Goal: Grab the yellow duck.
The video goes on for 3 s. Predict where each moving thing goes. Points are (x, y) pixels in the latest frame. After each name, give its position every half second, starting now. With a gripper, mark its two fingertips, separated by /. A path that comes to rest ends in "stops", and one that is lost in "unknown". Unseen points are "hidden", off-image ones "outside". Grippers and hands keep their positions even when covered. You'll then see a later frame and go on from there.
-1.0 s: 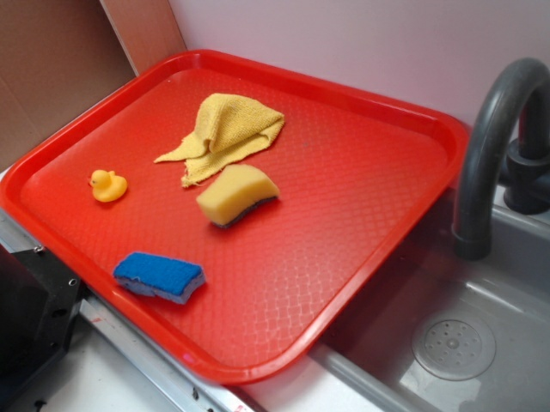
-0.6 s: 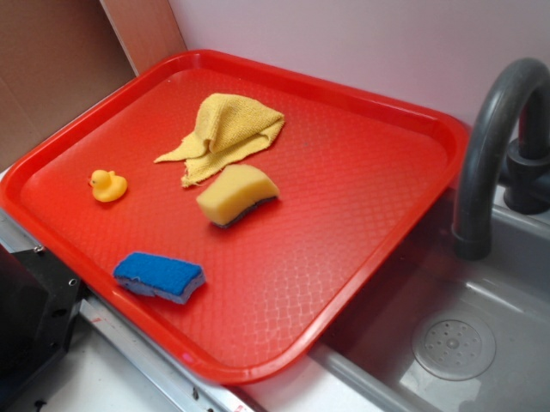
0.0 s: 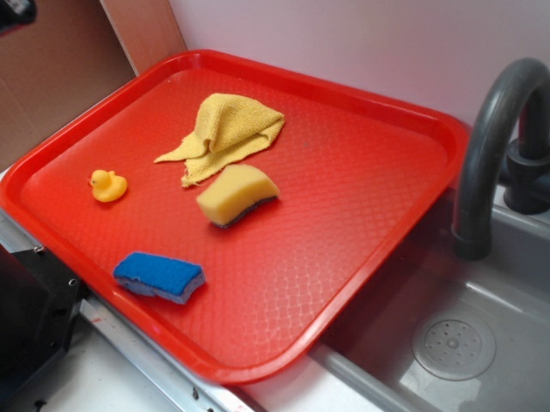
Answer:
yellow rubber duck: (108, 186) (108, 186) (108, 186) (108, 186) (113, 187) (118, 188) (107, 165)
robot's right gripper: outside/(27, 31) (20, 91)/(83, 81) (47, 129)/(108, 127) (67, 169)/(123, 172) (94, 184)/(147, 191) (107, 191)/(143, 195) (90, 178)/(128, 179)

